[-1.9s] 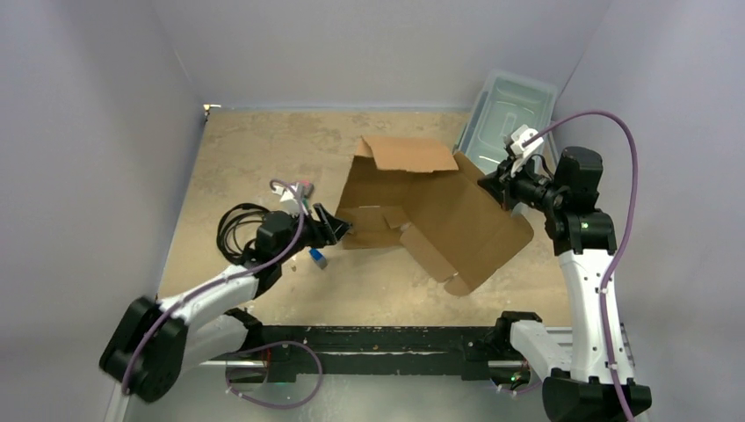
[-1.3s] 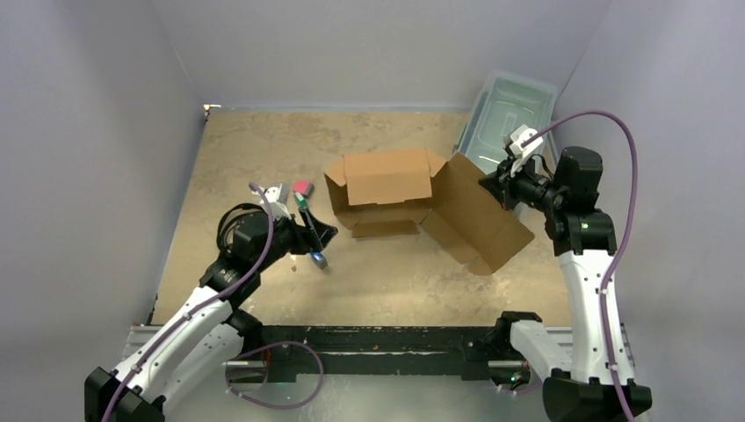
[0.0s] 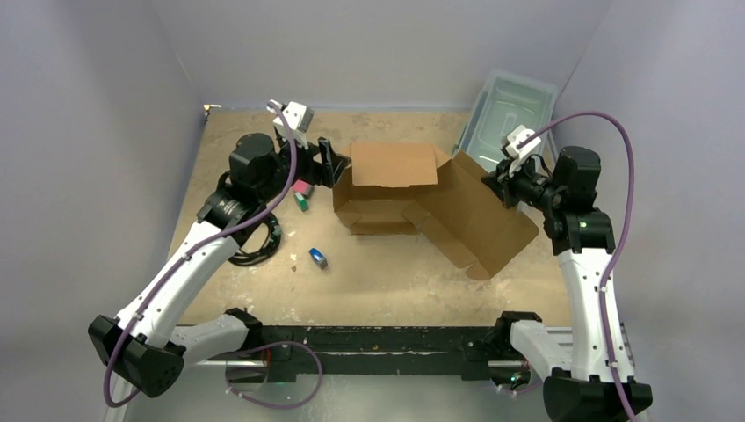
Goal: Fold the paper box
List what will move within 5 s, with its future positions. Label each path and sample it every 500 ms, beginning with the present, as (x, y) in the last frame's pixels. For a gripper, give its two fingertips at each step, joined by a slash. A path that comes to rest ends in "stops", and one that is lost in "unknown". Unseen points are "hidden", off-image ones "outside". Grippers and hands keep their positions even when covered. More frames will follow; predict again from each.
robot's left gripper: (323, 148)/(348, 157) (320, 161)/(326, 162) (324, 169)/(327, 170) (332, 173)/(337, 174) (347, 177)/(347, 177) (357, 190)/(357, 190) (360, 196)/(361, 196) (317, 191)/(334, 197) (331, 184)/(341, 188) (358, 181)/(358, 181) (360, 178)/(361, 178)

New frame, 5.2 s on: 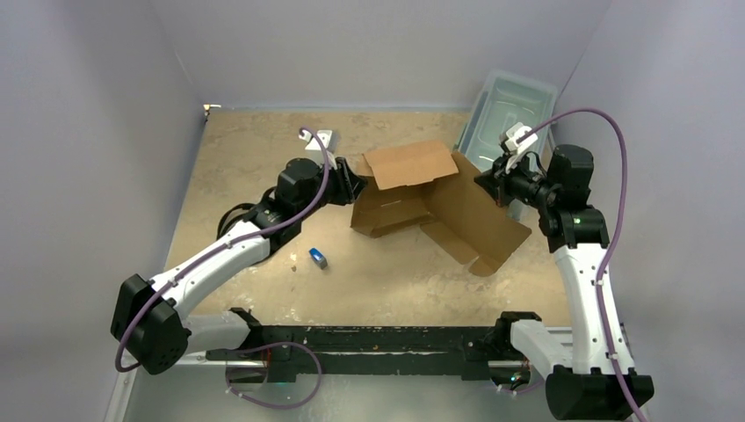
brown cardboard box: (441, 200) (444, 202) (443, 202) (443, 202) (443, 202) (443, 203) (442, 204) (439, 201) (437, 196) (443, 188) (454, 187)
robot's left gripper: (360, 180)/(366, 181) (352, 186)/(368, 190) (340, 181)/(357, 186) (348, 177)/(357, 177) (356, 176)/(360, 176) (356, 169)/(363, 167) (311, 196)/(328, 195) (362, 256)/(375, 259) (368, 226)/(380, 227) (366, 207)/(376, 206) (379, 186)/(387, 186)

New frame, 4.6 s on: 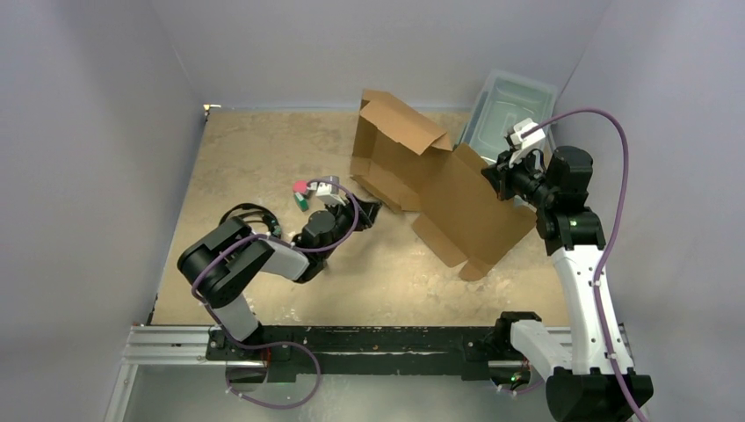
brown cardboard box: (445, 185) (457, 188) (462, 196) (460, 201) (454, 205) (445, 208) (441, 215) (444, 209) (450, 198) stops
robot's left gripper: (370, 202)/(379, 202) (385, 183)/(392, 183) (390, 179)/(401, 180) (384, 189)/(394, 187) (374, 201)/(374, 201) (366, 204)/(366, 204) (371, 237)/(371, 237) (384, 261)/(391, 261) (334, 230)/(352, 235) (321, 196)/(351, 202) (332, 163)/(357, 176)
robot's right gripper: (484, 169)/(484, 169) (485, 173)/(485, 173) (483, 187)/(483, 187) (484, 192)/(484, 192) (488, 181)/(488, 181) (490, 180)/(490, 180) (491, 179)/(491, 179) (499, 180)/(499, 180) (497, 178)/(497, 178) stops

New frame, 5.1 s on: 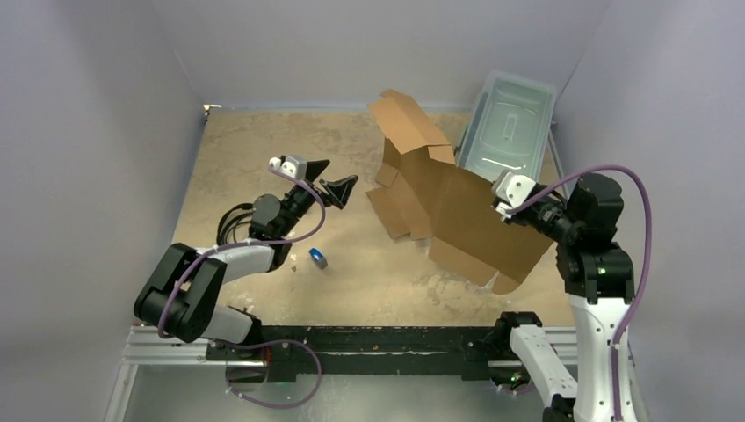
brown cardboard box: (455, 198) (456, 219) (458, 213) (458, 209) (455, 208) (450, 205) (444, 210) (439, 214) stops
robot's left gripper: (330, 160)/(355, 175) (340, 153)/(358, 170) (353, 160)/(370, 176) (353, 153)/(370, 170) (369, 148)/(376, 156) (362, 161)/(362, 161) (352, 179)/(352, 179) (345, 187)/(345, 187) (342, 191)/(342, 191) stops
robot's right gripper: (493, 183)/(493, 183) (491, 190)/(491, 190) (498, 195)/(498, 195) (497, 195)/(497, 195) (495, 195)/(495, 195) (496, 183)/(496, 183) (488, 185)/(490, 183) (480, 203)/(495, 189) (479, 208)/(502, 187) (475, 215)/(499, 189) (491, 203)/(516, 179)

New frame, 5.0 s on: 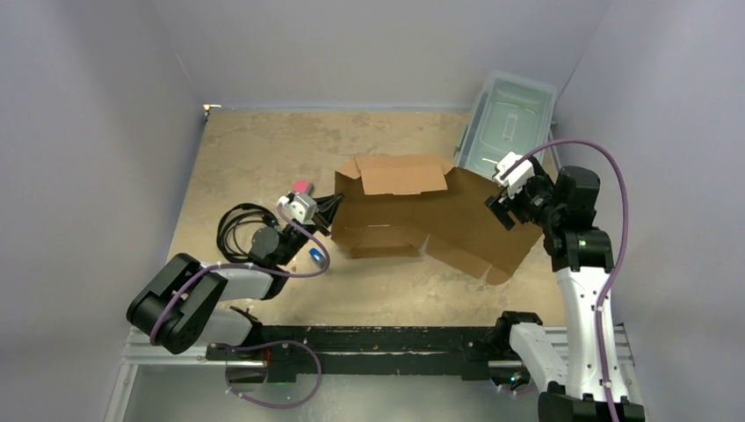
robot's left gripper: (343, 194)/(343, 194) (341, 192)/(341, 192) (344, 185)/(344, 185) (350, 183)/(350, 183) (350, 182)/(350, 182) (351, 180)/(351, 180) (355, 169)/(355, 169) (358, 167)/(358, 167) (358, 178)/(358, 178) (348, 192)/(356, 195) (331, 192)/(355, 199)
robot's right gripper: (493, 202)/(517, 179) (501, 195)/(501, 195) (494, 205)/(494, 205) (486, 206)/(486, 206) (484, 206)/(484, 206) (480, 206)/(480, 206) (482, 197)/(482, 197) (484, 196)/(484, 196) (480, 205)/(480, 205) stops

